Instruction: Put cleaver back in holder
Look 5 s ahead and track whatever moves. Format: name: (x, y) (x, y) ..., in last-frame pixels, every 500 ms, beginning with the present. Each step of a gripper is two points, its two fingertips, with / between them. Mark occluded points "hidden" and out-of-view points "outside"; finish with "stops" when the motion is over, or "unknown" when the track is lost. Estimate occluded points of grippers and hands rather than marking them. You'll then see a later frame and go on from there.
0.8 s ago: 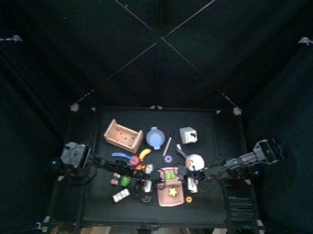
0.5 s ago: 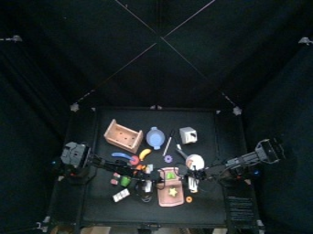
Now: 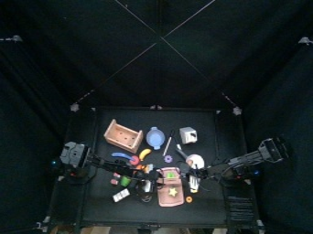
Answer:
toy cleaver with black handle: (174, 178) (175, 174) (179, 168) (183, 160) (189, 151) (194, 145) (194, 144) (194, 143) (193, 142) (192, 140) (191, 139)
robot's left gripper: (166, 180)/(164, 190) (164, 172)/(163, 182) (157, 167)/(156, 177) (155, 167)/(154, 178) (154, 170)/(152, 180) stops
robot's right gripper: (183, 179)/(183, 175) (183, 178)/(184, 175) (184, 173)/(186, 171) (191, 166)/(193, 164) (197, 155)/(200, 154) (198, 149)/(201, 148) (197, 145)/(200, 144) (197, 144)/(200, 144) (196, 143)/(199, 143) (195, 142)/(198, 141) (194, 140)/(197, 139)

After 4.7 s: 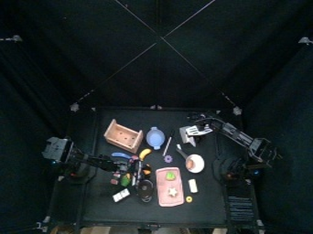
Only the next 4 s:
robot's right gripper: (194, 141)/(198, 141) (192, 139)/(197, 138) (189, 138)/(197, 137) (190, 138)/(197, 137) (195, 139)/(199, 139) (190, 150)/(190, 150) (188, 149)/(189, 149) (189, 144)/(190, 143) (190, 140)/(190, 140)

